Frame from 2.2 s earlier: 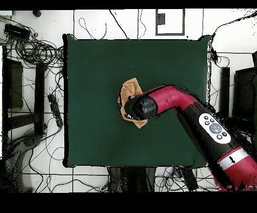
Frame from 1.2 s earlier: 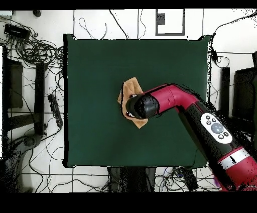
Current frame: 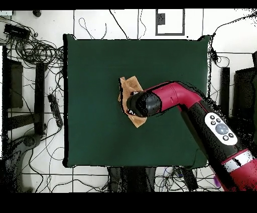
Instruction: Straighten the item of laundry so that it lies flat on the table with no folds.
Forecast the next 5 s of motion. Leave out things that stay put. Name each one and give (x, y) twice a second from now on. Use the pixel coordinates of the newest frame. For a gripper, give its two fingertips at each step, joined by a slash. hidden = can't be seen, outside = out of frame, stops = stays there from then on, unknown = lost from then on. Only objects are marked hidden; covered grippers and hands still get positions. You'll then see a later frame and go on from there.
tan towel: (133, 101) (136, 95) (138, 93) (141, 89) (149, 84) (157, 76) (161, 67) (164, 64) (170, 65) (179, 67) (184, 70)
gripper: (131, 104)/(132, 104) (136, 99)/(136, 99) (140, 95)/(140, 94) (145, 91)/(145, 91) (152, 86)/(152, 86) (161, 76)/(161, 76) (166, 64)/(166, 64) (168, 62)/(168, 62) (174, 63)/(174, 63) (188, 65)/(188, 65) (196, 68)/(196, 68)

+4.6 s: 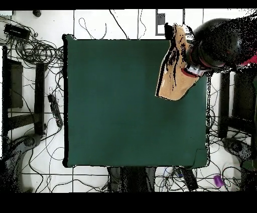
tan towel: (180, 67) (185, 71) (191, 76) (193, 79) (192, 83) (188, 87) (183, 91) (180, 96) (177, 101) (175, 105) (171, 107)
gripper: (188, 65)/(188, 65) (196, 68)/(196, 68) (200, 75)/(201, 74) (204, 81)/(204, 81) (206, 88)/(206, 88) (202, 92)/(202, 92) (195, 97)/(195, 97) (192, 102)/(192, 101) (187, 108)/(187, 107) (183, 113)/(184, 113) (183, 116)/(184, 115)

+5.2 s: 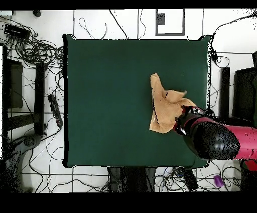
gripper: (180, 118)/(185, 110) (179, 119)/(185, 110) (172, 120)/(177, 111) (164, 119)/(169, 111) (159, 122)/(163, 114) (155, 124)/(159, 117) (153, 126)/(157, 119) (148, 126)/(152, 118) (147, 123)/(151, 116) (148, 115)/(151, 107) (152, 107)/(156, 100)

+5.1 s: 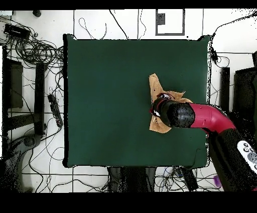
gripper: (153, 106)/(157, 99) (163, 104)/(168, 96) (170, 101)/(175, 93) (173, 103)/(178, 96) (177, 109)/(181, 102) (178, 117)/(182, 109) (174, 120)/(179, 113) (168, 125)/(172, 119) (165, 131)/(170, 124) (161, 133)/(166, 126) (155, 135)/(160, 129)

